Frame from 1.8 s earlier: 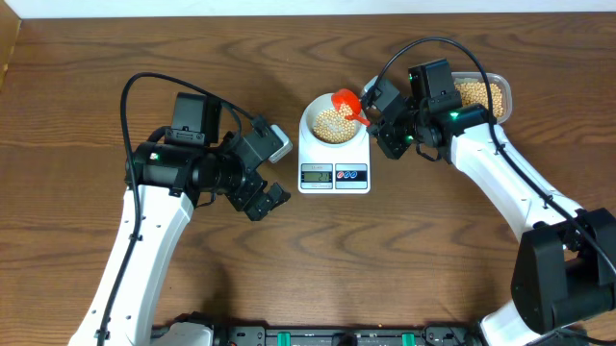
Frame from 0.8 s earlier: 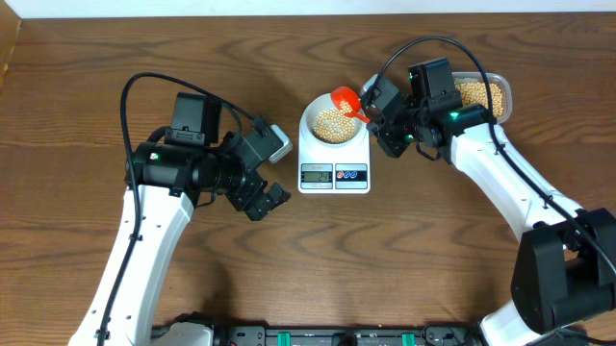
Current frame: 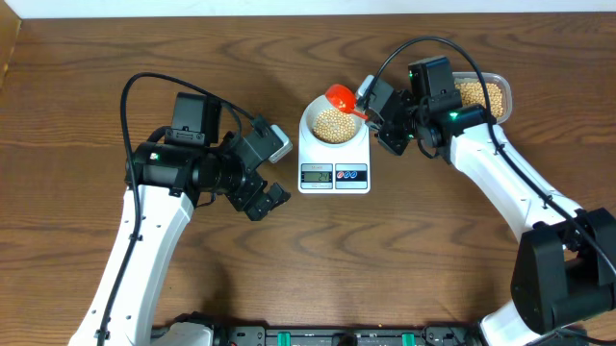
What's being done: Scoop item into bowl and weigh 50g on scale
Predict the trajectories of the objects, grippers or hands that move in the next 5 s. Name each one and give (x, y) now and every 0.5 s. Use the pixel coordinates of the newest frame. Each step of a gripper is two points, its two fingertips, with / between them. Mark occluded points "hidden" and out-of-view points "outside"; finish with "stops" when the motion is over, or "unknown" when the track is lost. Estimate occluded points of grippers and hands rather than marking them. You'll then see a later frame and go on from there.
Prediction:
red scoop: (344, 99) (340, 101) (373, 74) hidden hidden hidden hidden (459, 106) (467, 104) (480, 102) (493, 99)
robot's right gripper: (369, 123)/(369, 123) (366, 122)/(366, 122) (404, 101)/(404, 101) (492, 112)/(492, 112) (504, 125)/(504, 125) (507, 120)/(507, 120) (507, 122)/(507, 122) (478, 129)/(478, 129) (469, 130)/(469, 130) (479, 127)/(479, 127) (496, 126)/(496, 126)

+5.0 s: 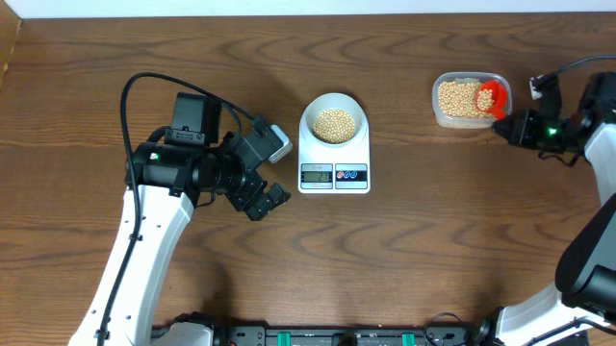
red scoop: (493, 99) (494, 100) (491, 94) (458, 84) (403, 85) (365, 97) (351, 103) (351, 102) (352, 99) stops
robot's right gripper: (496, 126)/(496, 126) (500, 127)/(500, 127) (496, 122)/(496, 122) (463, 112)/(463, 112) (414, 112)/(414, 112) (381, 123)/(381, 123) (372, 126)/(372, 126) (374, 125)/(374, 125) (376, 122)/(376, 122) (375, 122)/(375, 122) (370, 122)/(370, 122)

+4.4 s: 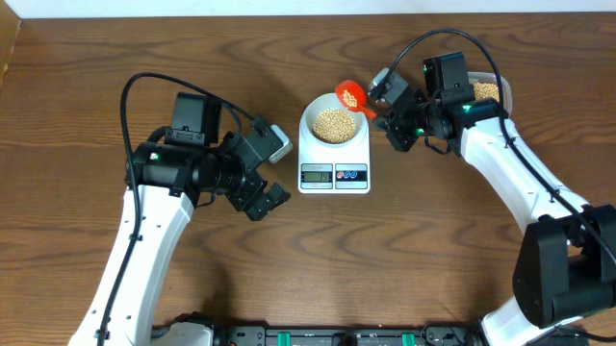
red scoop: (353, 98) (349, 97) (346, 96) (433, 62) (495, 81) (488, 96) (495, 101) (494, 103) (484, 103) (468, 101) (469, 98)
robot's right gripper: (375, 122)/(375, 122) (370, 123)/(370, 123) (373, 117)/(373, 117) (455, 98)/(455, 98) (503, 114)/(503, 114) (496, 124)/(496, 124) (500, 131)/(500, 131) (494, 132)/(494, 132) (484, 130)/(484, 130) (463, 130)/(463, 130) (467, 124)/(467, 124)

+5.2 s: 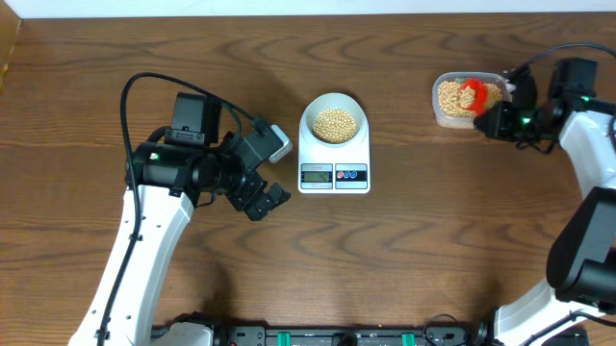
red scoop: (474, 97) (484, 92) (483, 89) (469, 85) (423, 80) (383, 82) (358, 94) (345, 102) stops
robot's right gripper: (478, 122)/(478, 122) (490, 120)/(490, 120) (488, 119)/(488, 119) (482, 114)/(482, 114) (434, 111)/(434, 111) (395, 111)/(395, 111) (371, 123)/(371, 123) stops

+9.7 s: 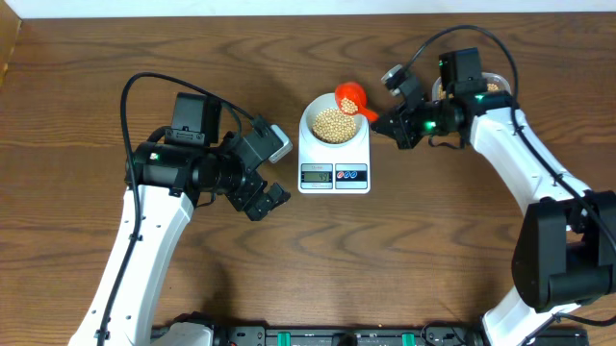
red scoop: (353, 100) (350, 100) (347, 101) (347, 100) (348, 100) (349, 99) (357, 92) (367, 84) (386, 79) (440, 85) (482, 91)
robot's right gripper: (373, 127)/(373, 127) (367, 127)/(367, 127) (369, 125)/(369, 125) (370, 124)/(370, 124) (370, 123)/(370, 123) (370, 123)/(370, 123) (365, 124)/(365, 124) (368, 118)/(368, 118) (406, 102)/(406, 102) (461, 108)/(461, 108) (494, 121)/(494, 121)

